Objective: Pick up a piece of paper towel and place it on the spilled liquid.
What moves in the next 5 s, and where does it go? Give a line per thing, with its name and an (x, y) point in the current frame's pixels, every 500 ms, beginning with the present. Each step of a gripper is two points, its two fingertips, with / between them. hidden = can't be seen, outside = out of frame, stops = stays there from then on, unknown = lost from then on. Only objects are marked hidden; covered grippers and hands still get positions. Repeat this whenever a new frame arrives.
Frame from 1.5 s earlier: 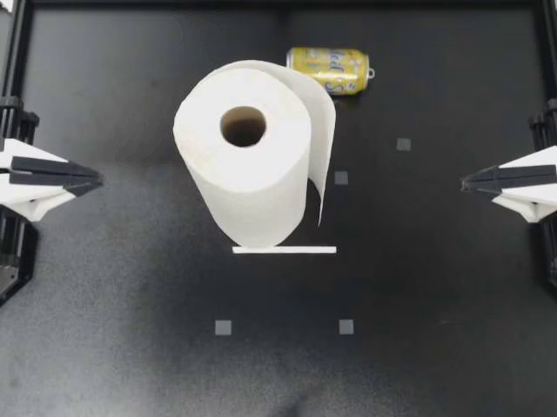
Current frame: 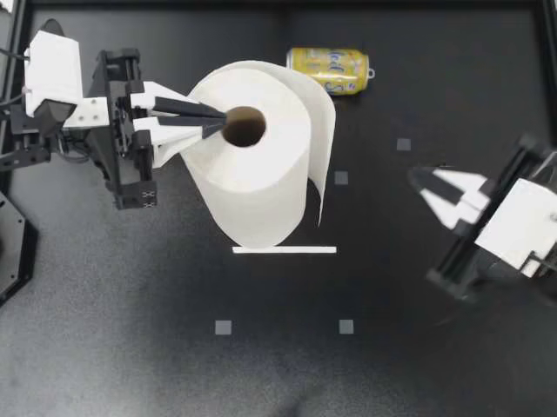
white paper towel sheet: (312, 135) (312, 135) (312, 135) (310, 132) (308, 126) (312, 124) (325, 127) (342, 154) (390, 159) (400, 136) (400, 105)
robot's left gripper: (210, 114)/(212, 123) (210, 114)/(212, 123) (210, 114)/(212, 123) (209, 115)/(210, 124) (208, 115)/(209, 124) (207, 116)/(209, 125) (206, 119)/(207, 128) (207, 122)/(209, 130) (208, 121)/(209, 130) (209, 114)/(211, 123) (198, 96)/(199, 105)
robot's right gripper: (418, 183)/(419, 180) (348, 251)/(388, 200) (313, 217)/(370, 175) (310, 179)/(372, 145) (305, 154)/(367, 122) (315, 138)/(345, 123) (335, 138)/(335, 138) (362, 158)/(362, 158) (436, 162)/(436, 162) (440, 136)/(440, 136) (435, 96)/(435, 96)

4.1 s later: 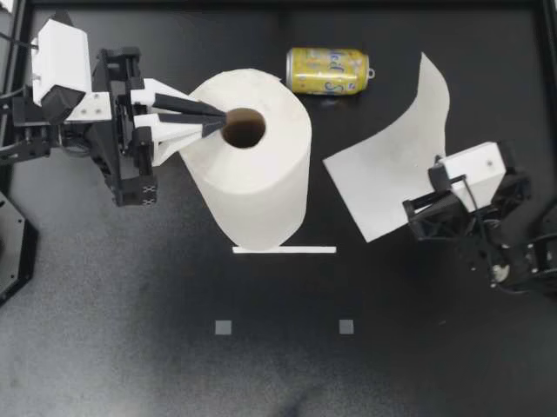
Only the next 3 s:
white paper towel sheet: (399, 160) (400, 129) (400, 99) (400, 80) stops
robot's left gripper: (208, 121)/(209, 130) (209, 112)/(211, 120) (193, 93)/(194, 102) (173, 88)/(175, 98) (171, 88)/(173, 97) (164, 88)/(166, 98) (150, 89)/(151, 99)
robot's right gripper: (442, 160)/(442, 160) (438, 126)/(438, 126) (432, 91)/(432, 91) (416, 64)/(416, 64) (401, 72)/(432, 49) (430, 52)/(475, 20) (425, 109)/(472, 73)

